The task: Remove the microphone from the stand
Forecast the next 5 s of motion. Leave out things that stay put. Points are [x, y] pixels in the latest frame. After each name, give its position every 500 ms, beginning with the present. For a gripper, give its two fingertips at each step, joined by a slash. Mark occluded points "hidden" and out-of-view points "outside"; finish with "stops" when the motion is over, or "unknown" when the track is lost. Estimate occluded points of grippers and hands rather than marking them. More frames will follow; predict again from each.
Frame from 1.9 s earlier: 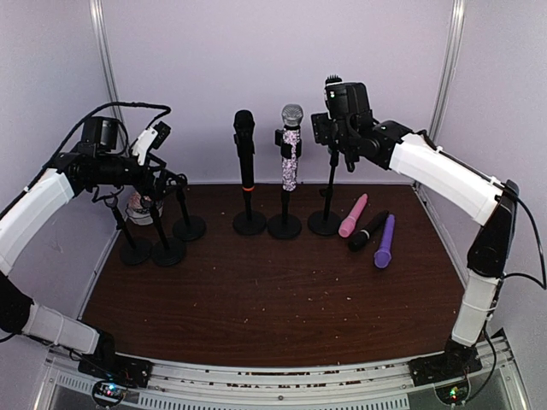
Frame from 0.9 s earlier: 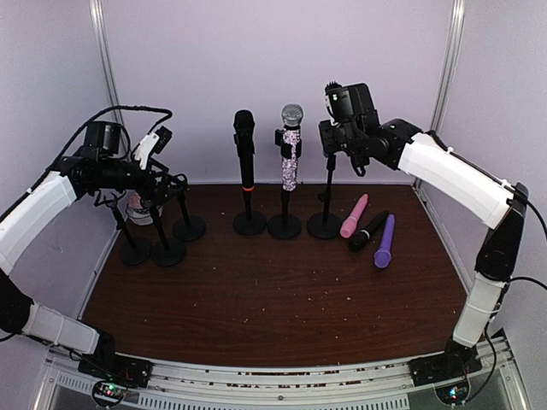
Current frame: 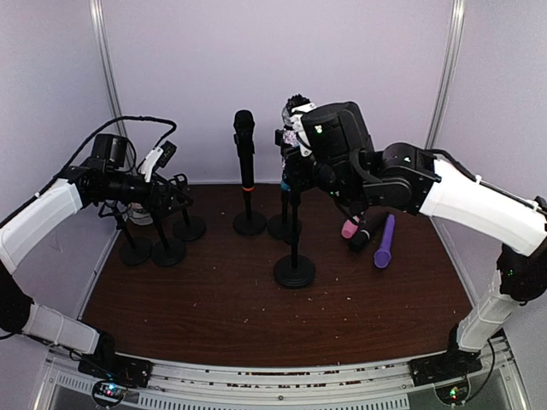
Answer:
blue toy microphone: [289, 171] [250, 173] hidden hidden hidden hidden hidden [280, 188] [320, 178] [373, 192] [395, 221]
black microphone stand: [295, 237] [257, 239] [258, 241] [259, 243] [262, 250] [264, 256] [266, 255] [272, 250] [269, 243] [269, 250] [270, 255]
robot's left gripper: [176, 190]/[192, 202] [205, 203]/[217, 219] [236, 209]/[247, 222] [256, 211]/[261, 217] [261, 208]/[266, 214] [265, 209]/[267, 211] [266, 209]/[267, 212] [272, 206]/[273, 210] [262, 194]/[265, 197] [259, 204]/[262, 213] [240, 203]/[244, 231]
robot's right gripper: [290, 155]/[311, 147] [241, 164]/[262, 155] [241, 174]/[263, 166] [254, 178]/[277, 172] [256, 182]/[279, 176] [259, 181]/[282, 176] [260, 191]/[283, 183] [275, 199]/[301, 189] [311, 174]/[340, 169] [390, 168]/[411, 171] [405, 214]/[422, 215]

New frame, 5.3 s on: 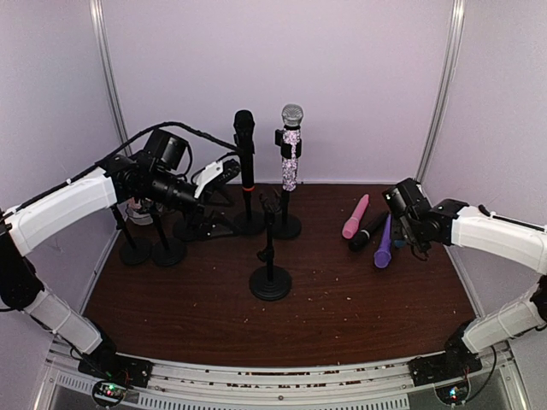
blue toy microphone: [399, 234] hidden [402, 243] [400, 251] [403, 256] [408, 256] stops
pink toy microphone: [355, 217] [355, 217] [355, 217] [353, 216] [350, 215] [347, 214] stops
robot's left gripper: [235, 205]/[238, 232] [233, 204]/[237, 231] [231, 203]/[236, 230] [228, 202]/[234, 229] [224, 200]/[230, 225] [222, 201]/[230, 225] stops
robot's right gripper: [401, 223]/[417, 224] [400, 243]/[415, 245] [397, 251]/[411, 253] [388, 252]/[410, 253] [359, 228]/[386, 235] [273, 254]/[294, 267] [251, 252]/[260, 269] [255, 253]/[258, 263] [262, 257]/[264, 262] [262, 253]/[264, 260] [274, 256]/[275, 260]

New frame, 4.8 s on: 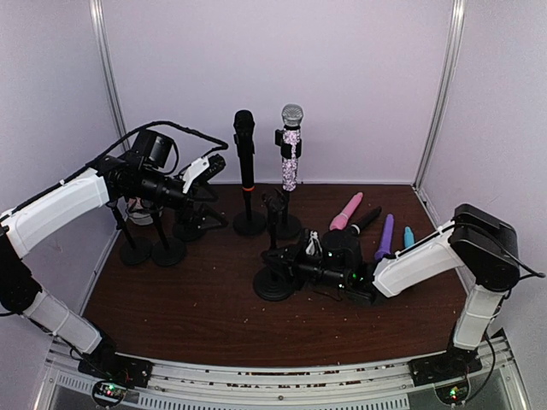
black microphone stand: [273, 255] [292, 255] [292, 254] [294, 254] [297, 254] [297, 254] [297, 254] [297, 254] [297, 254] [296, 254] [290, 254]
robot's left gripper: [219, 199]/[226, 224] [220, 200]/[226, 224] [238, 215]/[243, 238] [242, 214]/[247, 236] [240, 213]/[245, 236] [236, 212]/[242, 235] [234, 211]/[240, 233] [223, 206]/[230, 228] [216, 201]/[223, 223] [214, 203]/[221, 225] [215, 199]/[222, 221]
robot's right gripper: [264, 254]/[265, 259] [283, 257]/[285, 261] [286, 259]/[288, 263] [290, 259]/[293, 262] [296, 258]/[300, 259] [302, 258]/[324, 259] [307, 255]/[321, 258] [296, 263]/[310, 262] [297, 259]/[303, 258] [297, 261]/[300, 260] [293, 262]/[296, 260]

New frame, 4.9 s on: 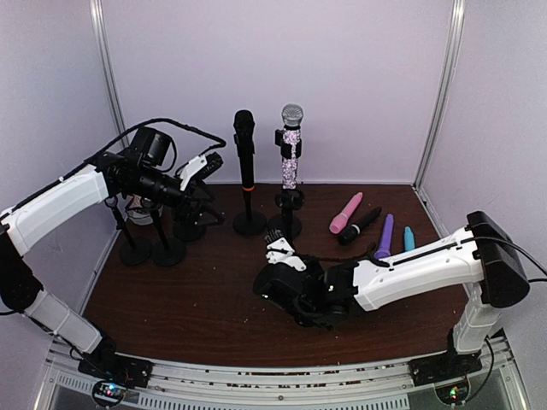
black microphone stand: [290, 254] [294, 254] [295, 254] [295, 254] [296, 255] [296, 255] [297, 261] [298, 267] stops
robot's right gripper: [291, 262]/[294, 260] [293, 267]/[297, 263] [290, 266]/[317, 245] [330, 254]/[349, 261] [297, 258]/[305, 274] [289, 255]/[292, 267] [292, 255]/[292, 259] [296, 257]/[299, 262] [297, 254]/[313, 256] [303, 230]/[325, 224] [298, 234]/[312, 227]

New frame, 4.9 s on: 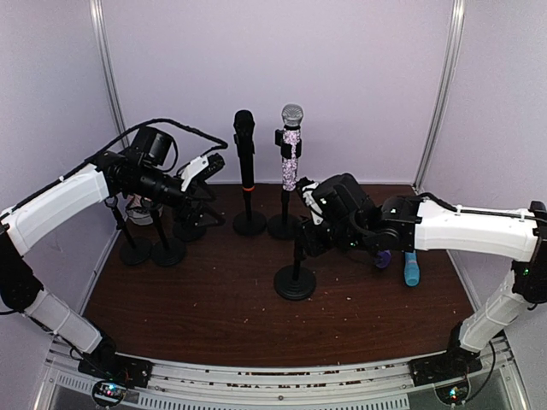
black microphone stand: [297, 266] [296, 265] [296, 265] [296, 265] [285, 266] [237, 266] [190, 266] [172, 266] stops
robot's left gripper: [217, 199]/[223, 222] [250, 216]/[255, 236] [286, 218]/[289, 237] [303, 233]/[303, 247] [298, 237]/[298, 243] [211, 233]/[212, 239] [173, 237]/[174, 243] [156, 219]/[163, 248] [147, 163]/[158, 186] [155, 168]/[166, 186] [159, 171]/[170, 188]
robot's right gripper: [297, 234]/[313, 226] [294, 238]/[314, 229] [343, 189]/[370, 188] [357, 197]/[381, 197] [355, 201]/[378, 200] [344, 208]/[367, 205] [342, 199]/[366, 197] [328, 185]/[362, 181] [280, 141]/[316, 135] [279, 151]/[308, 144] [284, 143]/[292, 141]

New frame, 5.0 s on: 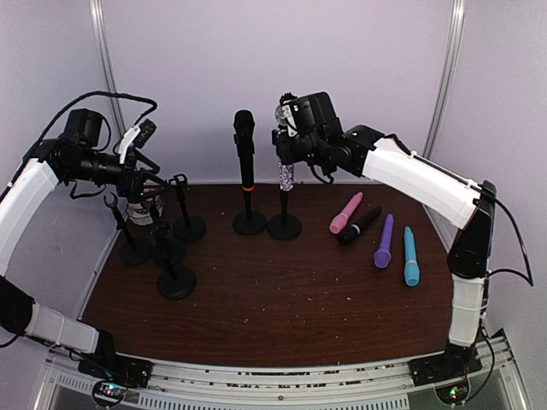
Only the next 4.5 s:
glittery microphone with silver head: [286, 147] [289, 148] [289, 148] [287, 148] [290, 151] [298, 177] [289, 202] [286, 207] stops
black microphone stand: [285, 196] [285, 196] [285, 196] [285, 196] [289, 200] [289, 232] [276, 256] [273, 261] stops
robot's left gripper: [159, 171]/[170, 188] [174, 175]/[182, 195] [179, 177]/[186, 198] [176, 175]/[183, 197] [175, 176]/[183, 199] [196, 183]/[201, 206] [228, 176]/[228, 203] [256, 181]/[251, 210] [273, 188]/[262, 218] [271, 192]/[260, 214]
robot's right gripper: [284, 143]/[292, 141] [294, 151]/[299, 150] [275, 149]/[312, 139] [274, 142]/[301, 135] [281, 140]/[295, 136] [293, 166]/[307, 160] [276, 200]/[290, 188] [282, 191]/[298, 177] [280, 196]/[295, 182] [273, 202]/[285, 191]

